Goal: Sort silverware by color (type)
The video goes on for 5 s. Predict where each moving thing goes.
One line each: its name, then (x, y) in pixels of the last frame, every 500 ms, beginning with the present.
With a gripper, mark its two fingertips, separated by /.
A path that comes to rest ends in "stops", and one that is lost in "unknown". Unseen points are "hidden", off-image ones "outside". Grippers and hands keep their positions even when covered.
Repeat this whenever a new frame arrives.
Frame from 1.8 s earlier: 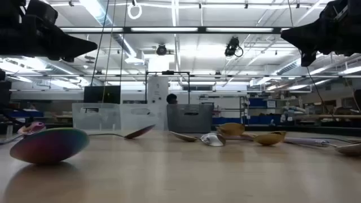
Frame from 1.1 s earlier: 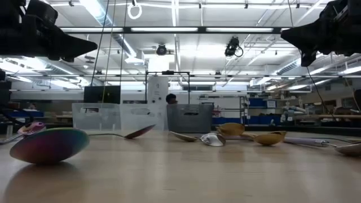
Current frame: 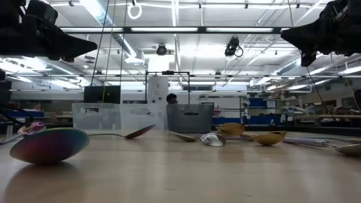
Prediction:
robot's left gripper: (96, 48)/(95, 47) (96, 35)/(95, 32) (96, 29)/(95, 26) (97, 33)/(96, 30) (108, 50)/(108, 49) (110, 27)/(109, 25) (110, 39)/(109, 37) (111, 42)/(109, 38) stops
robot's right gripper: (281, 35)/(280, 37) (281, 32)/(280, 34) (281, 28)/(280, 31) (279, 32)/(279, 35) (272, 37)/(272, 40) (241, 40)/(242, 42) (236, 78)/(238, 79) (287, 104)/(292, 104) (322, 126)/(325, 124) (331, 143)/(335, 142) (331, 146)/(333, 145)

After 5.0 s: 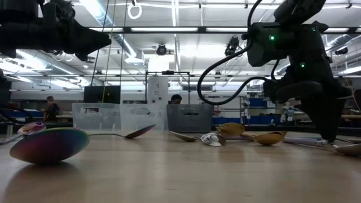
iridescent metal spoon: (339, 140) (332, 139) (281, 116) (229, 92) (190, 73) (177, 62) (179, 57) (184, 82) (188, 101) (190, 108) (191, 115)
robot's right gripper: (331, 146)/(333, 145) (315, 139)/(315, 139) (277, 117)/(278, 117) (215, 86)/(216, 87) (181, 70)/(182, 70) (172, 60)/(173, 60) (178, 52)/(179, 52) (183, 81)/(183, 81) (186, 101)/(187, 101) (192, 107)/(193, 108) (189, 118)/(192, 119)

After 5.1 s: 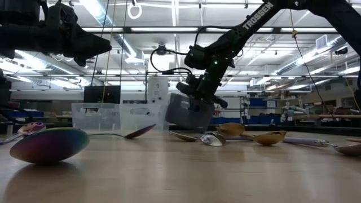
iridescent metal spoon: (191, 117) (190, 120) (190, 124) stops
robot's left gripper: (111, 49)/(110, 44) (111, 49)/(110, 45) (111, 50)/(110, 46) (111, 52)/(109, 48) (101, 71)/(99, 67) (93, 70)/(89, 64) (54, 79)/(41, 70) outside outside outside outside
robot's right gripper: (189, 118)/(193, 119) (185, 112)/(192, 115) (183, 100)/(190, 103) (175, 79)/(181, 83) (176, 76)/(181, 78) (171, 85)/(177, 88) (176, 87)/(182, 89) (180, 91)/(186, 90) stops

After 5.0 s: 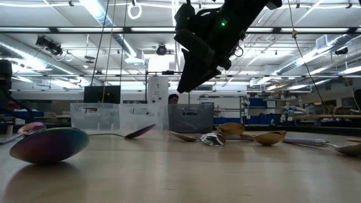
robot's right gripper: (180, 91)/(186, 91) (179, 90)/(185, 90) (178, 89)/(184, 89) (175, 88)/(182, 88) (174, 86)/(180, 87) (174, 86)/(180, 87) (175, 89)/(182, 89) (178, 92)/(184, 92) (177, 91)/(183, 92) (174, 89)/(180, 90) (174, 89)/(180, 90)

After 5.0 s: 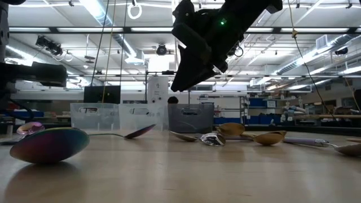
silver spoon with lavender handle: hidden hidden hidden hidden hidden (9, 130) (17, 129) (36, 123) (52, 121) (61, 119) (66, 119)
robot's left gripper: outside outside outside outside outside (6, 133)/(6, 133) (17, 132)/(17, 132) (37, 128)/(37, 128) (56, 124)/(56, 124) (66, 121)/(64, 122) (71, 121)/(51, 127)
robot's right gripper: (174, 89)/(180, 90) (174, 90)/(180, 90) (172, 88)/(179, 90) (171, 87)/(178, 89) (171, 87)/(178, 89) (134, 62)/(141, 69) (89, 90)/(100, 95) (74, 96)/(87, 100) (80, 106)/(91, 108) (88, 111)/(89, 111) (89, 112)/(89, 112)

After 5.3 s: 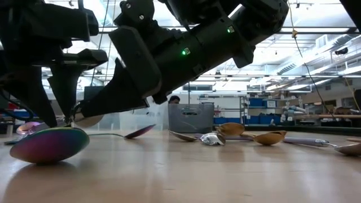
silver spoon with lavender handle: (66, 119) (65, 113) (58, 95) (66, 66) (88, 60) (109, 69) (113, 86) (105, 107) (102, 120) (101, 125) (100, 127)
robot's left gripper: (70, 122)/(53, 127) (71, 124)/(69, 124) (67, 104)/(66, 104) (75, 69)/(74, 69) (96, 62)/(95, 62) (129, 66)/(130, 66) (122, 82)/(122, 82) (114, 110)/(114, 111) (109, 117)/(110, 117) (115, 101)/(120, 101) (136, 72)/(136, 71)
robot's right gripper: (88, 109)/(88, 109) (84, 99)/(85, 99) (92, 62)/(99, 67) (142, 53)/(148, 58) (170, 86)/(175, 84) (194, 79)/(199, 77) (193, 74)/(198, 73) (189, 69)/(195, 70) (189, 68)/(194, 69) (189, 67)/(194, 69) (194, 75)/(199, 78)

